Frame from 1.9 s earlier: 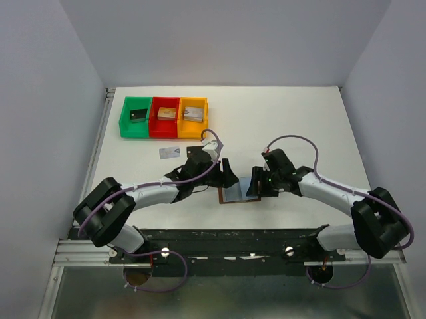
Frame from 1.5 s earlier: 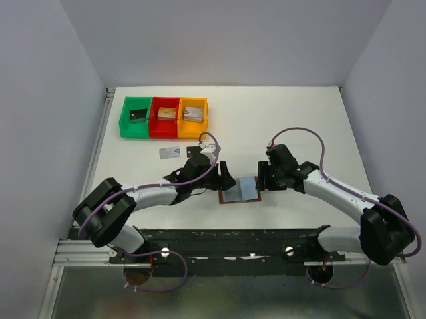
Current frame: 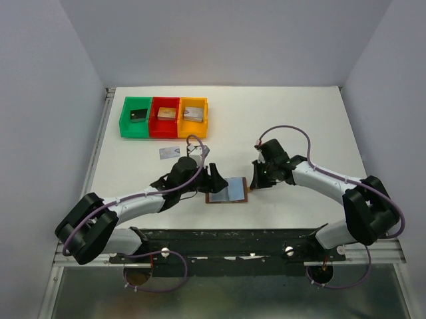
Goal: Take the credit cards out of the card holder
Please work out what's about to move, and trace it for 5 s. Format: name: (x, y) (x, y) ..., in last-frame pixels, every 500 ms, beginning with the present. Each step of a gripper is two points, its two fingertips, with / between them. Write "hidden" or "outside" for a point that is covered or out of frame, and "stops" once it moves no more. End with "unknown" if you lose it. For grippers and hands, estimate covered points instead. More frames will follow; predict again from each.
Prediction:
robot's left gripper: (217, 182)/(228, 183) (210, 187)/(223, 188) (207, 190)/(219, 191) (204, 191)/(218, 192) (211, 191)/(223, 192) (211, 191)/(223, 192) (218, 186)/(230, 188) (228, 182)/(240, 186) (228, 181)/(239, 184) (205, 181)/(205, 181) (206, 183)/(206, 183)
robot's right gripper: (252, 187)/(252, 187) (247, 188)/(247, 188) (247, 188)/(247, 188) (247, 188)/(247, 188) (245, 190)/(245, 190) (245, 190)/(245, 190) (245, 190)/(245, 190) (245, 190)/(245, 190) (251, 182)/(256, 182) (230, 187)/(231, 187) (221, 190)/(223, 190)

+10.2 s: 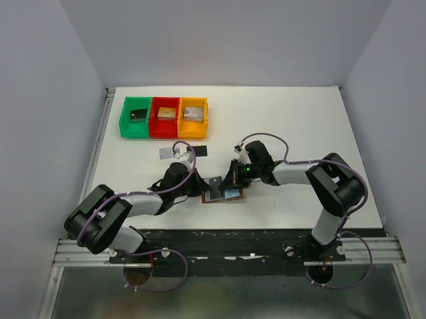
brown card holder: (222, 189) (223, 189) (224, 188) (225, 188) (227, 188) (228, 189) stops
black credit card: (216, 188) (216, 188) (217, 188) (218, 188) (219, 188) (221, 189) (224, 189) (227, 187) (229, 185) (232, 185) (238, 183)
robot's right gripper: (219, 188)/(219, 188) (221, 187)/(221, 187) (219, 186)/(221, 187) (218, 186)/(220, 188) (218, 187)/(221, 189) (219, 189)/(222, 190) (223, 189)/(225, 190) (225, 188)/(228, 189) (228, 185)/(229, 186) (233, 187)/(233, 187) (240, 184)/(240, 184)

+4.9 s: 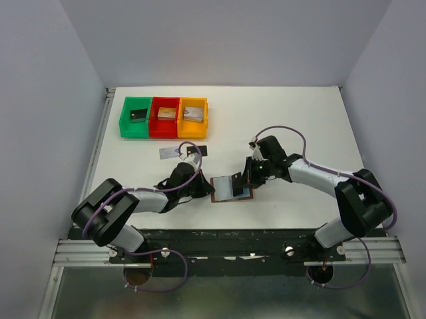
black credit card: (237, 185) (244, 176) (230, 185) (225, 197) (224, 199) (224, 192) (215, 181) (206, 169) (198, 160) (198, 161) (194, 164)
robot's left gripper: (214, 189)/(214, 189) (213, 181)/(219, 181) (204, 162)/(214, 168) (216, 183)/(216, 190) (217, 191)/(217, 191) (216, 185)/(216, 185) (194, 164)/(194, 164) (190, 160)/(190, 160) (192, 157)/(192, 157) (190, 161)/(192, 159) (181, 161)/(188, 155)
robot's right gripper: (238, 186)/(238, 186) (246, 177)/(246, 177) (232, 187)/(232, 187) (227, 198)/(227, 198) (225, 201)/(225, 201) (226, 192)/(232, 184) (244, 175)/(255, 170) (238, 181)/(249, 177) stops

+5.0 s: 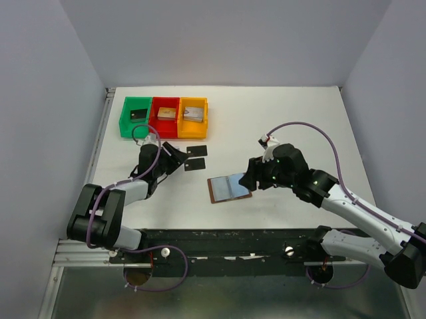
robot's left gripper: (181, 161)/(188, 155) (178, 165)/(187, 160) (194, 177)/(205, 175) (190, 181)/(205, 177) (194, 179)/(208, 176) (204, 182)/(217, 181) (212, 183)/(224, 184) (209, 189)/(222, 189) (212, 189)/(224, 190) (216, 187)/(227, 189) (216, 187)/(227, 189)
robot's right gripper: (240, 181)/(251, 177) (245, 179)/(261, 176) (253, 185)/(266, 184) (255, 182)/(264, 182) (255, 180)/(256, 180) (253, 193)/(253, 193) stops

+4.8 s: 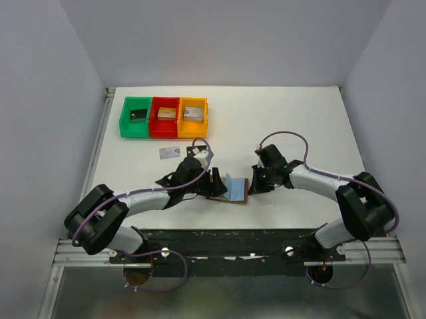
robot's left gripper: (216, 187)/(227, 189) (220, 188)/(230, 190) (220, 188)/(232, 191) (223, 188)/(236, 193) (221, 188)/(234, 193) (210, 189)/(222, 192) (215, 183)/(226, 186) (233, 190)/(242, 194) (224, 185)/(234, 189) (209, 187)/(212, 187) (209, 189)/(209, 189)
robot's right gripper: (250, 192)/(250, 192) (250, 192)/(250, 192) (250, 192)/(250, 192) (250, 192)/(250, 192) (251, 193)/(251, 193) (255, 189)/(260, 189) (252, 175)/(258, 174) (251, 174)/(254, 174) (244, 177)/(247, 176) (227, 182)/(230, 182) (224, 186)/(228, 186)

